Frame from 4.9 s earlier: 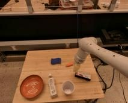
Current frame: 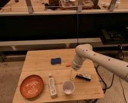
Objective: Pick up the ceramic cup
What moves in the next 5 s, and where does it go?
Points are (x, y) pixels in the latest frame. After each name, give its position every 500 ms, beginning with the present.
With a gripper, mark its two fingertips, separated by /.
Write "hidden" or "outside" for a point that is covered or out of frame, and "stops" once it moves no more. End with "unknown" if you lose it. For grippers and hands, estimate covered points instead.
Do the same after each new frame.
robot's right gripper: (72, 78)/(72, 66) (71, 78)/(71, 67) (71, 80)/(71, 68) (71, 81)/(71, 69) (70, 83)/(71, 71) (70, 85)/(70, 72) stops

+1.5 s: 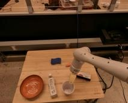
robot's right gripper: (71, 81)/(71, 69) (70, 83)/(71, 71) (70, 85)/(70, 72) (70, 85)/(70, 72) (70, 85)/(70, 72) (70, 85)/(70, 72) (70, 85)/(70, 72) stops

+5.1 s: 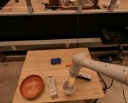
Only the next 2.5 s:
white cup: (69, 88) (69, 87) (69, 86) (69, 85) (70, 82) (70, 79)
robot's right gripper: (70, 84)/(70, 71) (70, 81)/(70, 74) (70, 78)/(70, 77) (70, 78)/(70, 77) (71, 75)/(71, 74) (72, 72)/(72, 71)

